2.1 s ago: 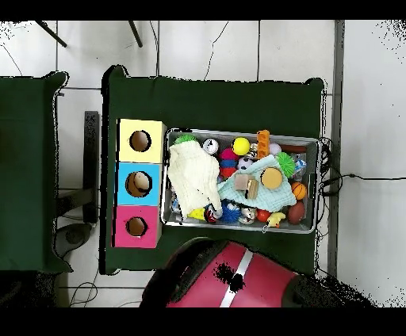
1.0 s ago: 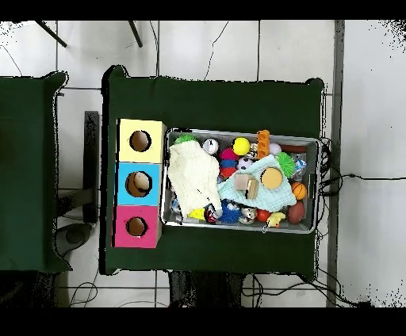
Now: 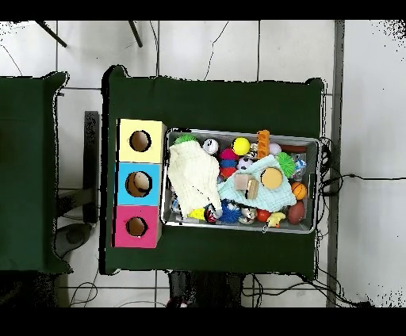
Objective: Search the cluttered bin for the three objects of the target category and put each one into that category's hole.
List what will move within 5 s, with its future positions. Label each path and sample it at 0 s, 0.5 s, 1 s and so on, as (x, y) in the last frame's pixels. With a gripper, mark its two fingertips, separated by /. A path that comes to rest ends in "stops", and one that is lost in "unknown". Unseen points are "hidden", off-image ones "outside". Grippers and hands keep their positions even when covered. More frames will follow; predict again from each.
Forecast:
gripper: (186, 298)/(198, 303) (188, 297)/(200, 302) (193, 282)/(205, 286) (200, 265)/(212, 269) (206, 249)/(218, 253) (212, 236)/(223, 240) (213, 230)/(224, 234) (216, 225)/(228, 229) (220, 216)/(233, 220) (225, 196)/(237, 200) (235, 173)/(247, 178)

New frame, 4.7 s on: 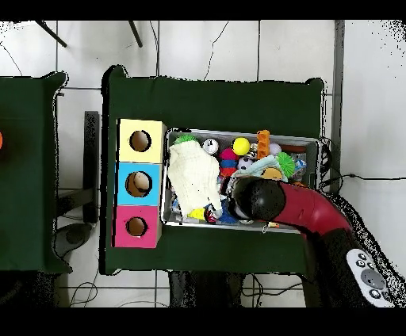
gripper: (230, 185)/(242, 189) (237, 167)/(250, 171) (238, 157)/(250, 162) (240, 155)/(252, 159) (231, 154)/(244, 157) (215, 152)/(228, 155) (202, 153)/(215, 154) (186, 148)/(200, 149) (180, 145)/(193, 147) (186, 145)/(199, 148) (193, 146)/(207, 149)

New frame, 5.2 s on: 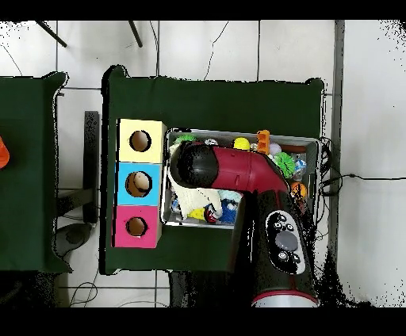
gripper: (196, 147)/(209, 150) (196, 150)/(209, 153) (197, 154)/(209, 157) (200, 156)/(212, 159) (201, 161)/(213, 164) (201, 166)/(213, 168) (202, 167)/(213, 169) (202, 167)/(214, 170) (202, 167)/(214, 169) (211, 166)/(212, 167) (213, 166)/(213, 166)

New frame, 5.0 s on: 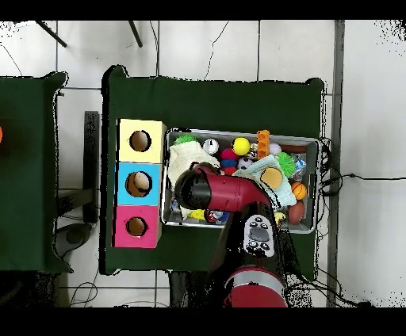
gripper: (213, 166)/(213, 166) (213, 165)/(213, 165) (214, 161)/(214, 161) (226, 164)/(226, 164) (227, 165)/(227, 165) (225, 168)/(225, 168) (222, 169)/(222, 169) (219, 167)/(219, 167) (217, 166)/(217, 166) (218, 165)/(218, 165) (218, 170)/(218, 170)

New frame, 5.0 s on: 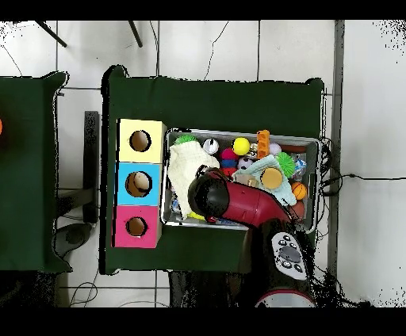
gripper: (218, 171)/(218, 171) (215, 173)/(215, 173) (216, 171)/(216, 171) (219, 171)/(219, 171) (220, 171)/(220, 171) (220, 172)/(220, 172) (214, 170)/(226, 174) (214, 170)/(225, 174) (213, 170)/(225, 174) (213, 168)/(224, 172) (215, 168)/(223, 170)

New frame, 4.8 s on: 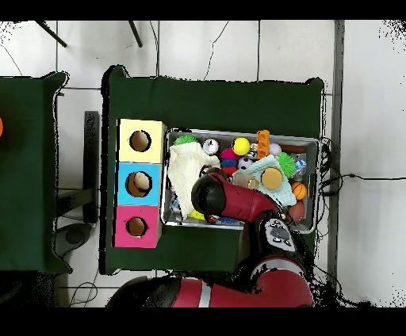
cream cloth: (195, 178) (195, 178) (195, 178) (196, 178) (197, 179) (197, 181) (198, 183) (197, 187) (199, 189) (206, 193) (212, 196)
gripper: (214, 167)/(225, 171) (219, 169)/(219, 169) (221, 168)/(221, 168) (228, 164)/(228, 164) (229, 170)/(229, 170) (224, 178)/(224, 178) (221, 188)/(221, 188) (217, 196)/(217, 196) (215, 203)/(215, 203) (228, 208)/(228, 208) (243, 209)/(243, 209)

